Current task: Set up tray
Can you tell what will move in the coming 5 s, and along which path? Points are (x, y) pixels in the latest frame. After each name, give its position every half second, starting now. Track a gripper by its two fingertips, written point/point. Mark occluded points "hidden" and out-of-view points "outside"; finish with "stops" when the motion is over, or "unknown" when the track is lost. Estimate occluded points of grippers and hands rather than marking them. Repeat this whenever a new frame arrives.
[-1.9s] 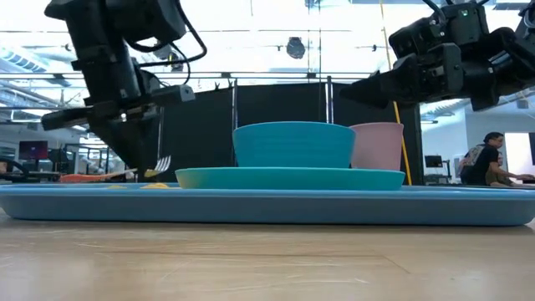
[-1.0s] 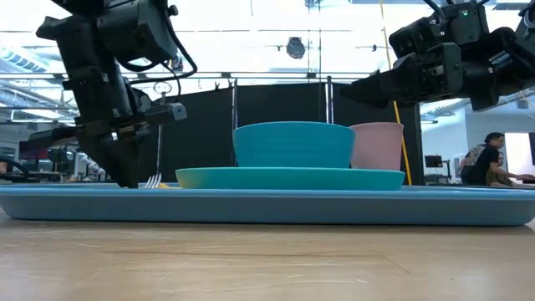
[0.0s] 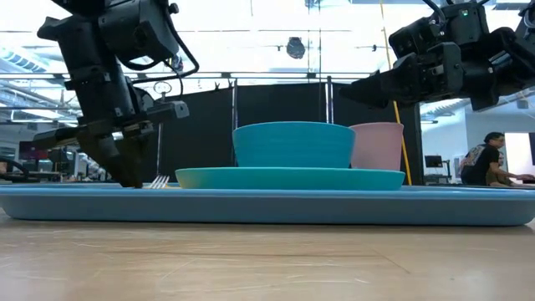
robot's left gripper: (132, 190)/(139, 189) (132, 191)/(150, 187) (130, 192)/(152, 186) (129, 191)/(152, 185) (142, 156)/(160, 150) (147, 135)/(157, 136) (145, 140)/(153, 144) (161, 139)/(168, 141) (169, 134)/(177, 136) (170, 136)/(173, 139) (208, 128)/(215, 127)
robot's right gripper: (347, 97)/(337, 102) (347, 98)/(337, 103) (347, 98)/(337, 103) (349, 97)/(338, 102) (350, 98)/(338, 103) (349, 96)/(338, 102) (348, 90)/(338, 97) (344, 66)/(335, 74) (338, 60)/(334, 67) (335, 74)/(334, 80) (335, 75)/(334, 81)

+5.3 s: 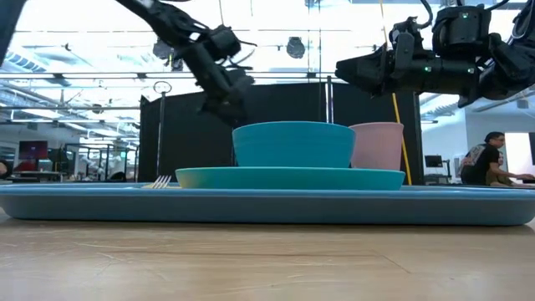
robot's left gripper: (240, 129)/(248, 126) (268, 149)/(275, 144) (289, 151)/(297, 146) (293, 165)/(301, 159) (281, 125)/(288, 120) (263, 100)/(271, 94) (253, 73)/(259, 64) (247, 76)/(252, 66) (240, 83)/(245, 72) stops
robot's right gripper: (335, 73)/(334, 80) (335, 74)/(334, 81) (335, 76)/(334, 83) (335, 76)/(334, 83) (328, 81)/(327, 88) (319, 87)/(319, 89) (319, 90)/(317, 91) (324, 123)/(319, 124) (335, 156)/(330, 157) (334, 176)/(329, 175) (330, 179)/(325, 177)

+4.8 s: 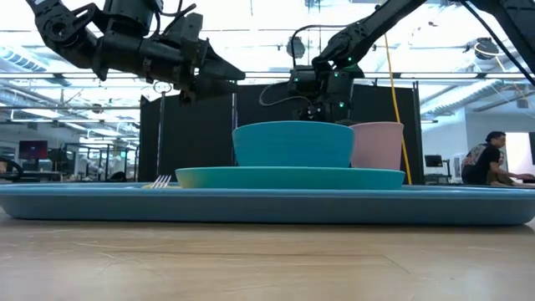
spoon with orange handle: hidden hidden hidden hidden hidden hidden hidden hidden hidden (272, 118) (262, 108)
robot's left gripper: (241, 86)/(245, 75) (241, 86)/(245, 75) (240, 88)/(244, 78) (240, 88)/(244, 78) (240, 88)/(244, 78) (240, 89)/(244, 79) (239, 93)/(243, 83) (235, 105)/(240, 96) (228, 116)/(235, 107) (227, 117)/(232, 116) (229, 110)/(235, 107)
robot's right gripper: (330, 179)/(325, 178) (329, 181)/(324, 180) (332, 197)/(327, 195) (333, 200)/(328, 198) (331, 201)/(328, 200) (328, 200)/(328, 200) (321, 198)/(320, 198) (305, 176)/(305, 176) (284, 137)/(284, 137) (277, 124)/(277, 124) (266, 116)/(266, 116)

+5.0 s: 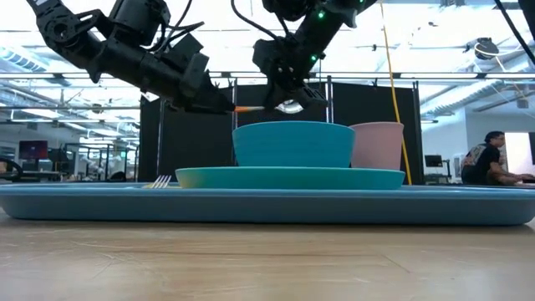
spoon with orange handle: (262, 108) (262, 110) (261, 116) (257, 113) (256, 112) (256, 115) (256, 115) (253, 110) stops
robot's left gripper: (229, 110)/(235, 107) (230, 110)/(234, 107) (232, 110)/(234, 108) (232, 112)/(233, 111) (231, 112)/(231, 112) (228, 102)/(228, 102) (226, 107)/(231, 105) (222, 119)/(232, 114) (225, 118)/(228, 116) stops
robot's right gripper: (266, 116)/(266, 116) (267, 122)/(267, 122) (263, 120)/(263, 120) (261, 117)/(261, 117) (261, 117)/(261, 117) (261, 118)/(261, 118) (267, 123)/(267, 123) (256, 113)/(256, 113) (255, 113)/(255, 113) (257, 117)/(257, 117) (258, 121)/(256, 118)

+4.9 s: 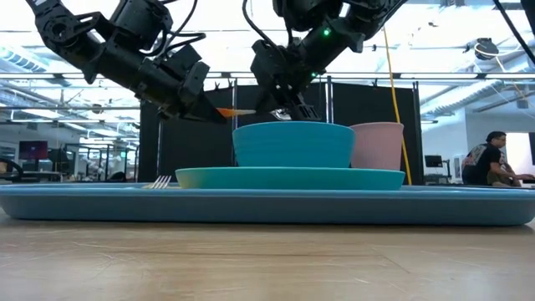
spoon with orange handle: (251, 112) (251, 109) (246, 109) (241, 111) (236, 100) (231, 85) (224, 71) (194, 59) (153, 72) (149, 82) (149, 78)
robot's left gripper: (227, 118)/(227, 117) (227, 117)/(227, 116) (223, 119)/(224, 119) (218, 121)/(219, 121) (215, 119)/(216, 118) (215, 107)/(216, 107) (213, 80)/(214, 80) (181, 64)/(181, 63) (140, 75)/(140, 74) (133, 96)/(133, 95) (125, 93)/(125, 92)
robot's right gripper: (258, 121)/(257, 119) (259, 121)/(257, 118) (258, 118)/(255, 108) (265, 118)/(262, 102) (275, 117)/(274, 100) (293, 104)/(298, 89) (317, 91)/(324, 77) (296, 81)/(304, 72) (283, 20)/(285, 30) (251, 32)/(251, 50) (213, 58)/(218, 80)

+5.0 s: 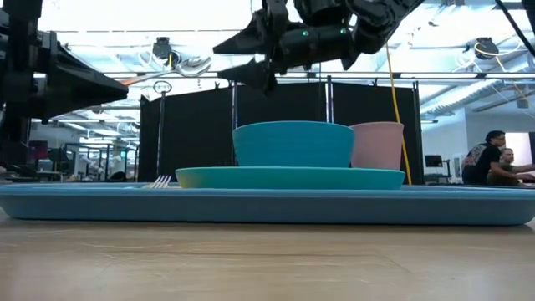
spoon with orange handle: (149, 78) (149, 78) (150, 79) (150, 79) (152, 80) (153, 81) (154, 82) (166, 81) (170, 83) (182, 96) (158, 131)
robot's left gripper: (125, 93)/(125, 92) (125, 94)/(125, 93) (126, 94)/(126, 93) (126, 95)/(127, 93) (127, 96)/(127, 94) (128, 96)/(128, 95) (128, 99)/(129, 94) (130, 111)/(132, 104) (99, 83)/(98, 76) (46, 12)/(40, 3) (64, 16)/(62, 10)
robot's right gripper: (213, 58)/(218, 80) (209, 57)/(214, 78) (206, 54)/(211, 75) (207, 57)/(212, 77) (208, 63)/(211, 76) (211, 70)/(212, 75) (212, 76)/(212, 76) (216, 81)/(216, 81) (212, 77)/(212, 77) (217, 91)/(217, 91) (196, 117)/(196, 117)

